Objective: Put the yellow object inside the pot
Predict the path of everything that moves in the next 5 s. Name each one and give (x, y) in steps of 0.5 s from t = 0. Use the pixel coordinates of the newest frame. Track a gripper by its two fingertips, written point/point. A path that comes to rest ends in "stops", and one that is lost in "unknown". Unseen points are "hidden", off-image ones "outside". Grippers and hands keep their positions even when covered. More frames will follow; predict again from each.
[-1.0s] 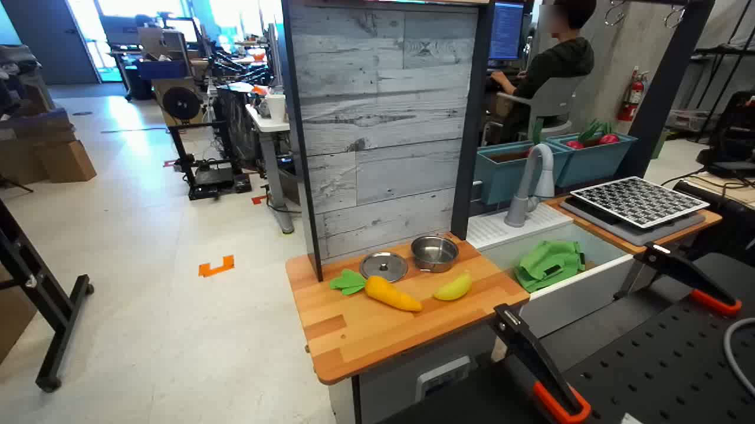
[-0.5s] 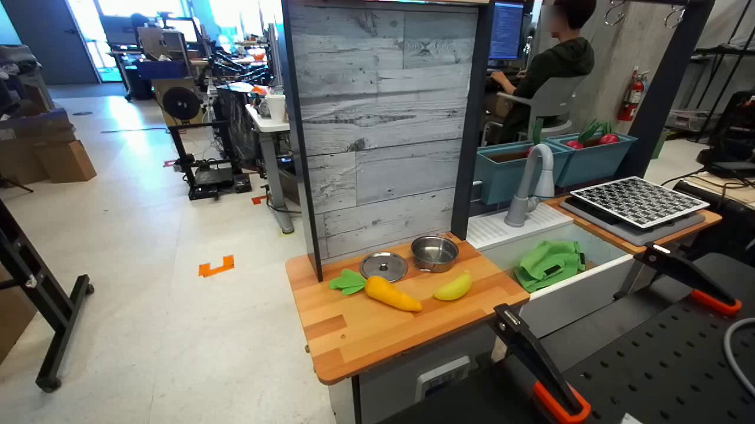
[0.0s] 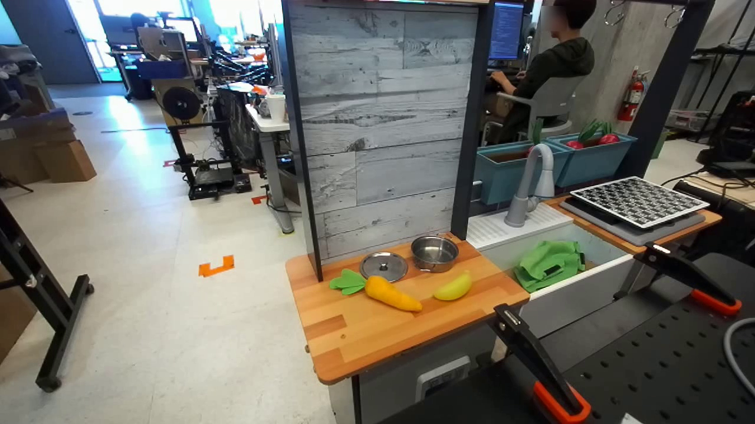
yellow-orange toy carrot with green leaves: (379, 291) (379, 291) (379, 291) (379, 291) (379, 291) (379, 291) (377, 293) (376, 294) (393, 271) (424, 234) (438, 229)
gripper: outside (566, 39)/(488, 45) (480, 132)/(415, 152) (429, 209)/(374, 231) (406, 264)/(359, 288) (402, 284)/(358, 305) (389, 292)/(362, 305) (376, 293)/(369, 296) (388, 276)/(383, 278) (426, 231)/(420, 233) (439, 228)/(434, 228)

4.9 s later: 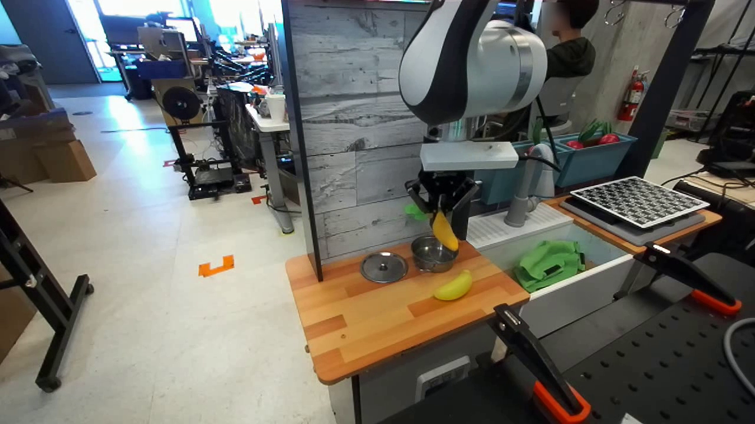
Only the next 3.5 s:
yellow-orange toy carrot with green leaves: (439, 226) (431, 245) (430, 245) (429, 245) (429, 244) (431, 243) stops
gripper: (440, 227)/(435, 227) (433, 245)/(428, 246) (437, 248)/(432, 248) (441, 250)/(422, 250) (444, 250)/(407, 250) (441, 236)/(400, 236) (441, 228)/(404, 228) (447, 229)/(404, 230)

